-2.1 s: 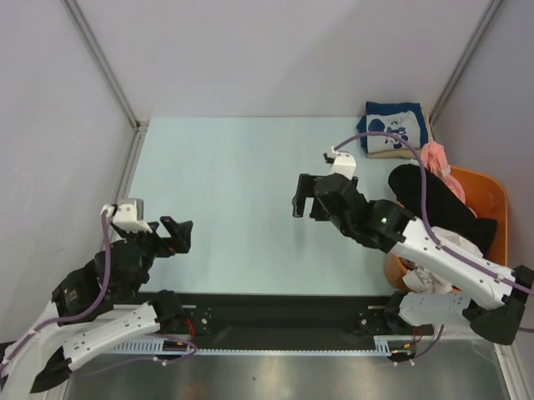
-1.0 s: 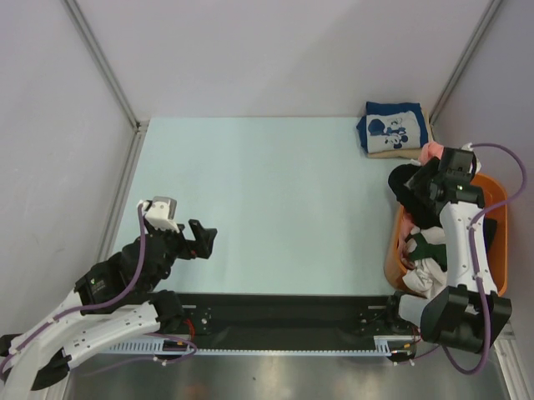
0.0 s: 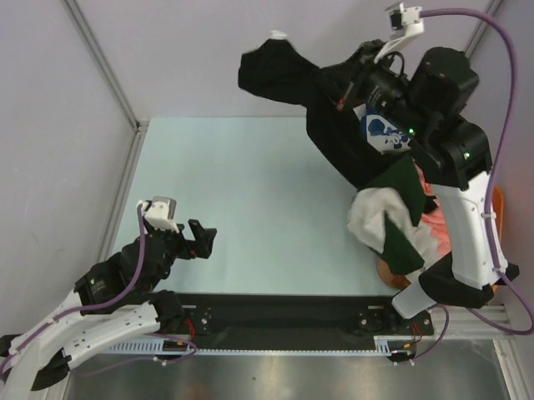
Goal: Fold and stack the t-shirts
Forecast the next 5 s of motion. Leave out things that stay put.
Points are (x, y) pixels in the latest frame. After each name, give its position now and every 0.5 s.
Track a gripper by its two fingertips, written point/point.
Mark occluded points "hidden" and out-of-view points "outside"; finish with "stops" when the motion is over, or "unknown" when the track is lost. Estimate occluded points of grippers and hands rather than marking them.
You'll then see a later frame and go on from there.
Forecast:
black t-shirt: (324, 111) (296, 203) (293, 206) (292, 205) (285, 199) (285, 199) (285, 199) (285, 199) (286, 199) (292, 200) (306, 204)
white t-shirt with green sleeves: (394, 220) (350, 263) (350, 265) (358, 252) (422, 131) (438, 230) (439, 238) stops
robot's left gripper: (185, 225)/(215, 228) (183, 224)/(213, 227) (183, 224)/(213, 226) (182, 223)/(213, 225) (182, 223)/(213, 225) (187, 224)/(218, 226) (204, 227)/(234, 227) (177, 223)/(207, 220) (177, 223)/(207, 220) (177, 223)/(207, 220) (200, 215)/(230, 213)
robot's right gripper: (316, 70)/(316, 70) (319, 161)/(347, 165) (323, 238)/(353, 242) (341, 240)/(341, 240) (525, 131)/(525, 131) (466, 179)/(499, 204) (300, 211)/(328, 211) (235, 223)/(257, 218) (253, 221)/(256, 220) (265, 211)/(265, 211) (392, 179)/(392, 179)

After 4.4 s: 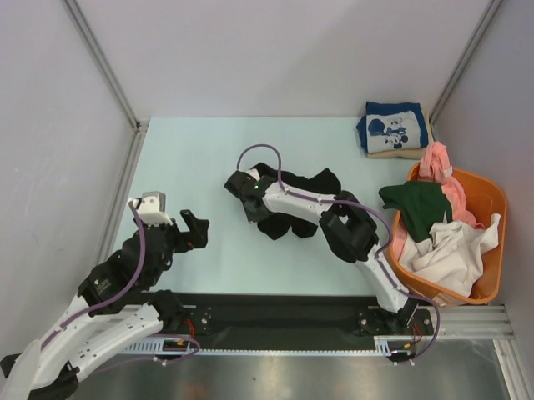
black t-shirt: (288, 199) (302, 203) (316, 207) (325, 210) (323, 208) (324, 209) (320, 203) (291, 164) (252, 151) (239, 187) (252, 199)
robot's left gripper: (177, 223)/(207, 220) (187, 220)/(217, 217) (243, 219)/(268, 217) (283, 208)/(302, 206) (277, 179)/(285, 178) (270, 209)/(287, 206) (285, 208)/(285, 208) (199, 85)/(199, 85) (105, 91)/(105, 91) (138, 28)/(138, 28) (257, 136)/(272, 135)
robot's right gripper: (260, 218)/(260, 218) (373, 169)/(373, 169) (381, 200)/(381, 200) (376, 203)/(376, 203) (373, 186)/(373, 186) (371, 188)/(371, 188) (369, 195)/(369, 195) (382, 118)/(382, 118) (425, 119)/(425, 119) (391, 107)/(391, 107) (390, 189)/(390, 189)

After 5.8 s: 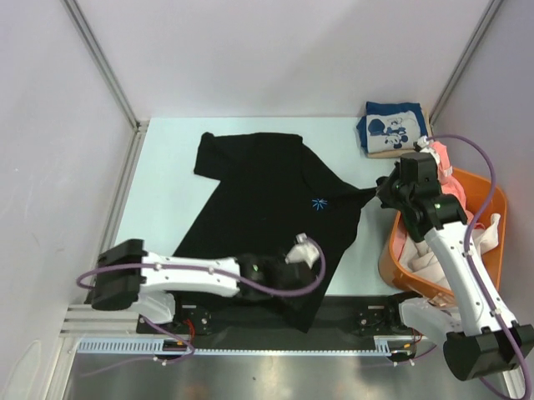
black t-shirt: (271, 218) (271, 218) (271, 218) (292, 214) (325, 215) (328, 211) (269, 194) (260, 209) (256, 217) stops
white t-shirt with green sleeves: (441, 237) (441, 237) (441, 237) (441, 237) (441, 237) hidden (439, 235) (434, 226) (431, 222) stops
pink t-shirt: (435, 215) (435, 215) (435, 215) (435, 215) (435, 215) (435, 215) (434, 213) (432, 202) (431, 197) stops
orange laundry basket: (445, 235) (445, 235) (445, 235) (445, 235) (445, 235) (445, 235) (444, 233) (439, 225) stops
robot's left gripper: (282, 276)/(303, 293) (296, 312)/(314, 330) (308, 323)/(308, 323) (292, 278)/(292, 278) (128, 139)/(128, 139) (185, 102)/(185, 102) (165, 91)/(171, 91) (162, 155)/(189, 148) (149, 237)/(167, 217) (165, 246)/(173, 230) (149, 174)/(161, 156)
robot's right gripper: (380, 188)/(380, 188) (381, 193)/(381, 193) (381, 195)/(381, 195) (392, 174)/(392, 174) (507, 154)/(507, 154) (478, 73)/(478, 73) (338, 91)/(352, 96) (304, 131)/(332, 134) (306, 209)/(333, 212) (325, 214)/(349, 223) (323, 145)/(343, 154)

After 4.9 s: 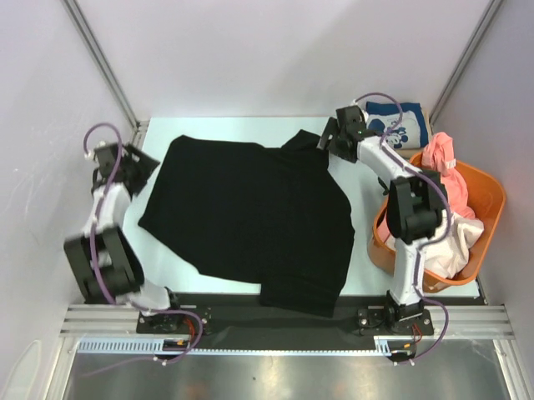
black t-shirt: (256, 217) (256, 217) (256, 216) (255, 208) (253, 199) (253, 198) (253, 198) (253, 197) (256, 196) (259, 195) (260, 194)
white t-shirt with green sleeves: (431, 222) (431, 217) (430, 212) (427, 209) (425, 206) stops
pink t-shirt: (431, 197) (431, 192) (430, 187) (429, 184) stops
orange laundry basket: (437, 222) (437, 217) (436, 212) (434, 209) (433, 206) stops
robot's left gripper: (147, 181)/(159, 162) (163, 152)/(175, 139) (185, 141)/(187, 140) (165, 134)/(165, 134) (152, 130)/(159, 114) (141, 180)/(149, 161) (158, 245)/(166, 226) (166, 234)/(166, 233) (180, 165)/(194, 156) (156, 212)/(172, 196) (170, 212)/(178, 200)
robot's right gripper: (322, 148)/(343, 157) (317, 142)/(334, 149) (321, 147)/(322, 147) (323, 115)/(323, 115) (302, 106)/(325, 109) (299, 121)/(327, 125) (313, 229)/(339, 232) (321, 232)/(347, 236) (321, 234)/(348, 238) stops

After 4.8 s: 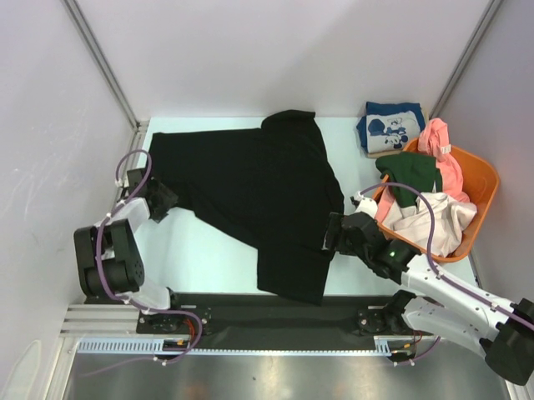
black t-shirt: (260, 194) (260, 194) (259, 194) (254, 195) (254, 196) (254, 195) (245, 183) (244, 174) stops
robot's left gripper: (167, 213)/(176, 200) (171, 206)/(175, 201) (165, 200)/(165, 200) (149, 226)/(149, 226) (160, 234)/(160, 234) (160, 235)/(160, 235) (150, 220)/(150, 220) (141, 200)/(141, 200) (143, 190)/(157, 172) (152, 233)/(163, 210) (156, 233)/(163, 209)
robot's right gripper: (322, 237)/(347, 240) (323, 237)/(348, 241) (326, 238)/(351, 242) (320, 270)/(346, 275) (309, 299)/(332, 301) (313, 288)/(313, 288) (326, 217)/(326, 217) (324, 169)/(324, 169) (305, 128)/(325, 133) (325, 190)/(346, 197) (325, 207)/(344, 214)

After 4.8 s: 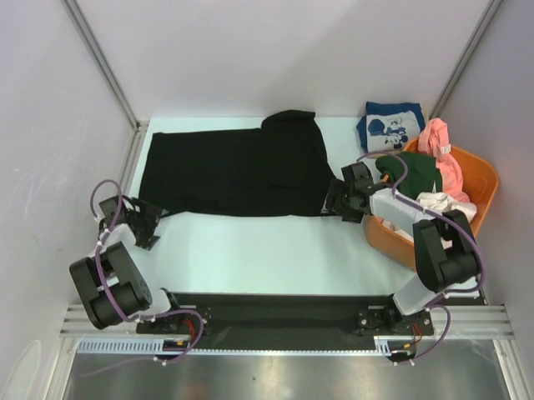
black t-shirt: (244, 170) (244, 170) (244, 170) (244, 169) (248, 165) (250, 186) (254, 197) stops
white t-shirt with green sleeves: (425, 205) (425, 205) (425, 205) (425, 205) (425, 205) (424, 207) (430, 215) (432, 216) (432, 217) (437, 214) (439, 213)
orange laundry basket: (432, 205) (432, 205) (432, 205) (432, 205) (432, 205) (431, 207) (437, 212) (438, 213) (439, 213) (446, 210) (449, 209)
robot's left gripper: (158, 236)/(166, 212) (151, 221)/(156, 201) (153, 220)/(159, 202) (159, 209)/(159, 209) (142, 177)/(142, 177) (145, 239)/(145, 239) (137, 252)/(141, 234) (136, 245)/(144, 221) (135, 209)/(148, 188) (149, 197)/(165, 180) (151, 198)/(167, 180)
robot's right gripper: (324, 210)/(343, 218) (332, 204)/(341, 208) (335, 204)/(335, 204) (335, 204)/(336, 204) (339, 155)/(340, 155) (351, 196)/(351, 196) (337, 216)/(356, 223) (322, 202)/(344, 209) (304, 134)/(323, 139) (311, 120)/(328, 126) (302, 124)/(310, 127)

